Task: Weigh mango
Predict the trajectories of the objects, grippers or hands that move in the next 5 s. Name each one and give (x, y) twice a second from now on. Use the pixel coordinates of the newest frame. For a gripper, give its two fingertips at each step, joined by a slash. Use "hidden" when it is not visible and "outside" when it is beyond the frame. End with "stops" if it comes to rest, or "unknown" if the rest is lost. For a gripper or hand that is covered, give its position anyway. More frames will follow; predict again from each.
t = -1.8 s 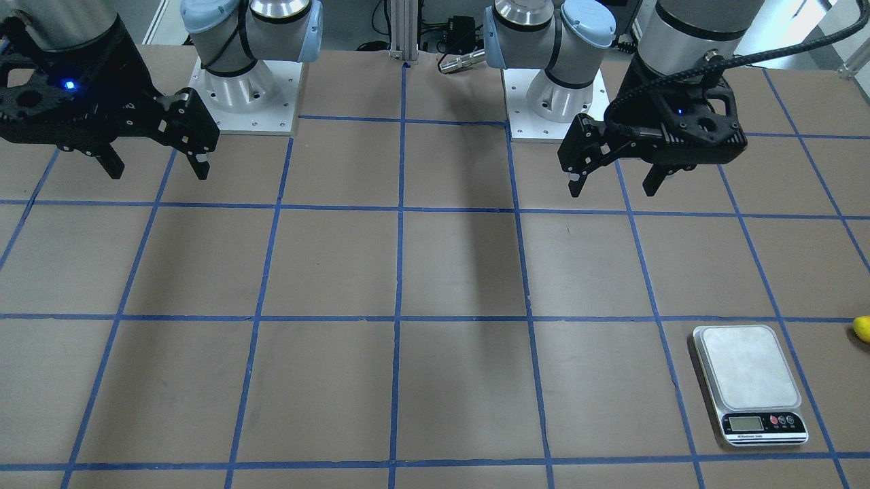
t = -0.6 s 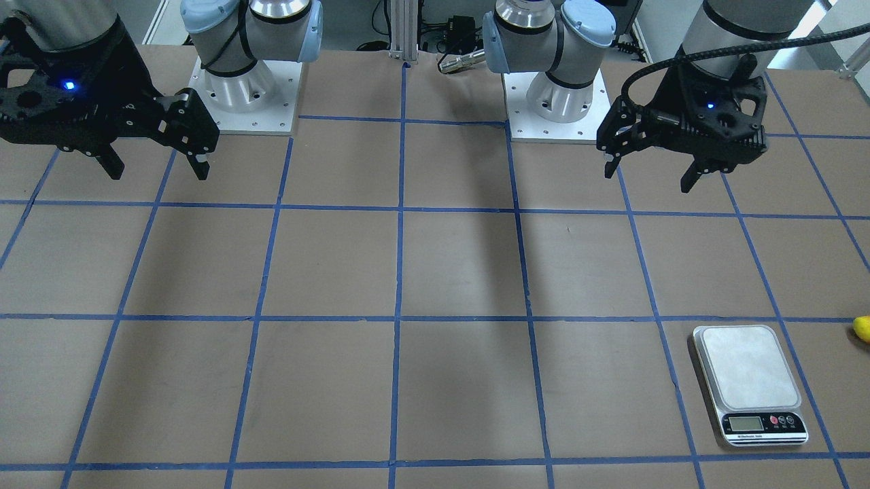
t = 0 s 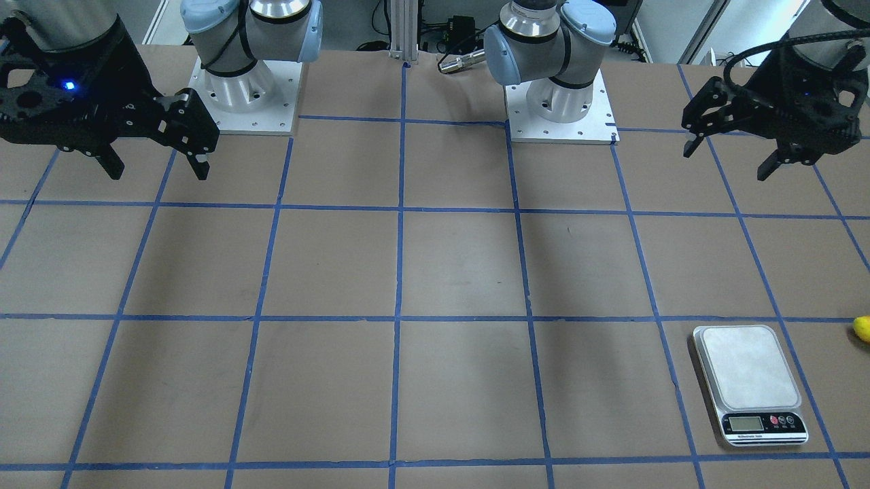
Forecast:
robot's left gripper: (756, 175)/(689, 154) (843, 170)/(781, 142) outside/(848, 172) outside outside outside outside outside outside/(865, 315) outside/(865, 320) outside

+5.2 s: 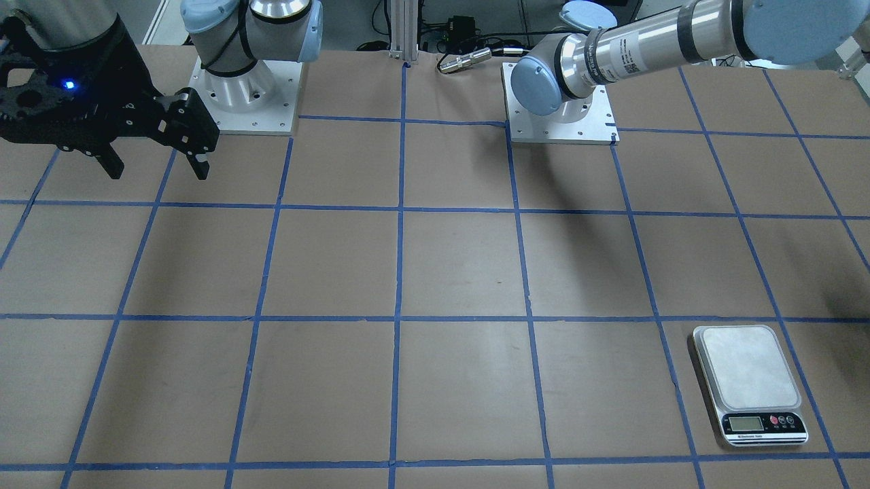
red-yellow mango: hidden hidden (817, 360) (783, 365) (770, 367) stops
robot's left gripper: outside outside/(860, 340) (806, 387)/(791, 354) (775, 391)/(760, 359) (763, 390)/(749, 358) (780, 397)/(756, 348) (811, 366)/(783, 315) (832, 281)/(801, 228) (828, 210)/(784, 160) (765, 189)/(711, 145) (686, 181)/(625, 146)

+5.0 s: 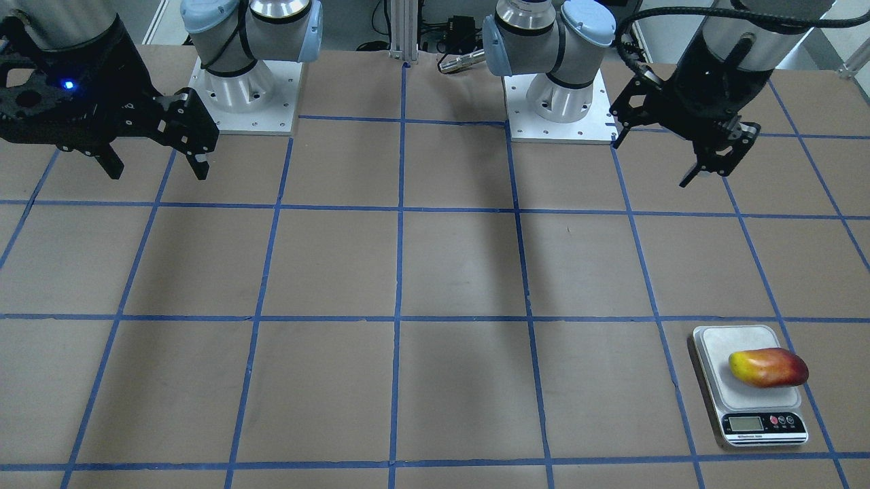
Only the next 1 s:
robot's left gripper: (682, 181)/(621, 146) (630, 173)/(565, 156) (610, 169)/(544, 164)

